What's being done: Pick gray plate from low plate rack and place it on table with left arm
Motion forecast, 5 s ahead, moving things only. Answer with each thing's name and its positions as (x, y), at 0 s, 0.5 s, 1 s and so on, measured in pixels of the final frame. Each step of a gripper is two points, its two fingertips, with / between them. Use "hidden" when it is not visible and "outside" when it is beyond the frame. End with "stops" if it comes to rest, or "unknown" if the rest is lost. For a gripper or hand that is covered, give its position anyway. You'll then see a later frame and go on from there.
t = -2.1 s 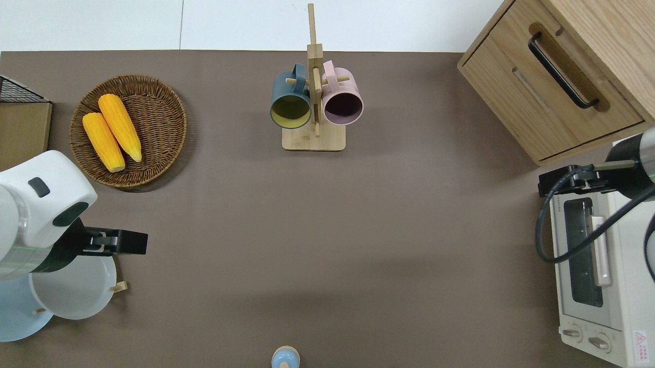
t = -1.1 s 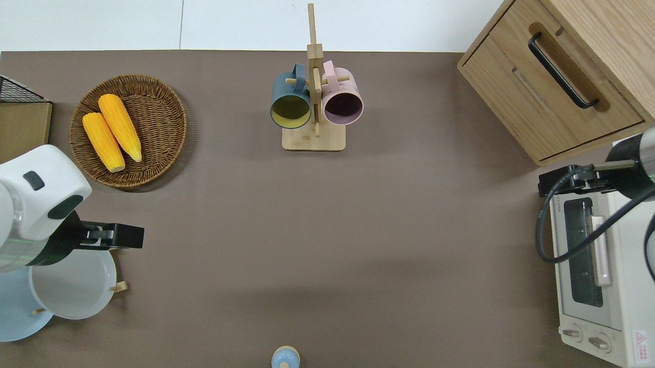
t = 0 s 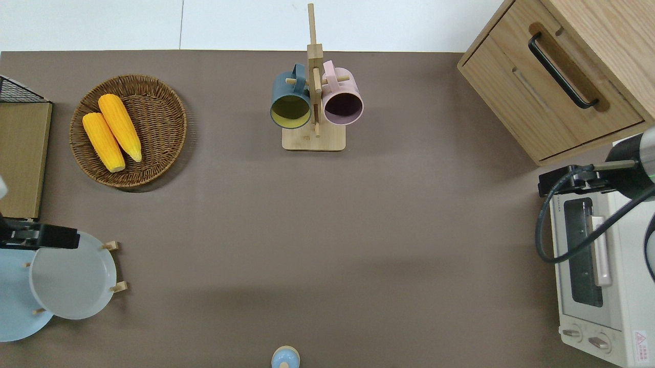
gray plate: (73, 275) (73, 275) (73, 275) (73, 275) (73, 275) (73, 275) (72, 275) (72, 275) (68, 275) (51, 283) (42, 295)
robot's left gripper: (74, 242)/(16, 240) (24, 255)/outside (38, 256)/outside (41, 258)/outside (58, 260)/(13, 259) (72, 262)/(28, 261) (69, 264)/(42, 263) (58, 263)/(53, 263) (55, 262)/(50, 262) (34, 264)/(30, 264) (20, 278)/(15, 277)

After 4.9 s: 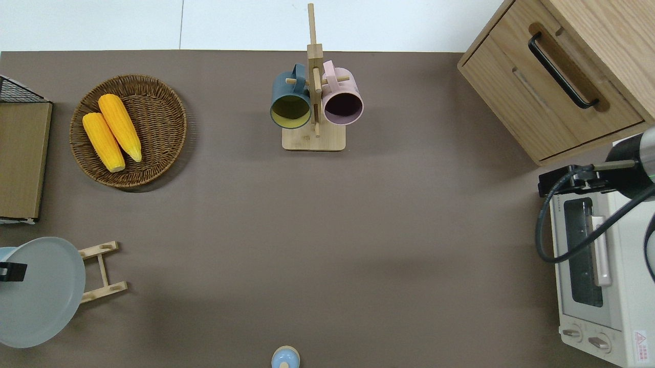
gray plate: (37, 291) (60, 305) (119, 305) (163, 294) (187, 288) (194, 283) (200, 278) (204, 275) stops
robot's left gripper: (20, 273)/(15, 273) (50, 285)/(44, 285) (106, 284)/(101, 284) (149, 274)/(145, 275) (172, 271)/(170, 271) (183, 270)/(181, 270) (187, 266)/(185, 266) (187, 261)/(174, 257) (177, 246)/(151, 238) (162, 229)/(126, 224) (141, 217)/(93, 213)

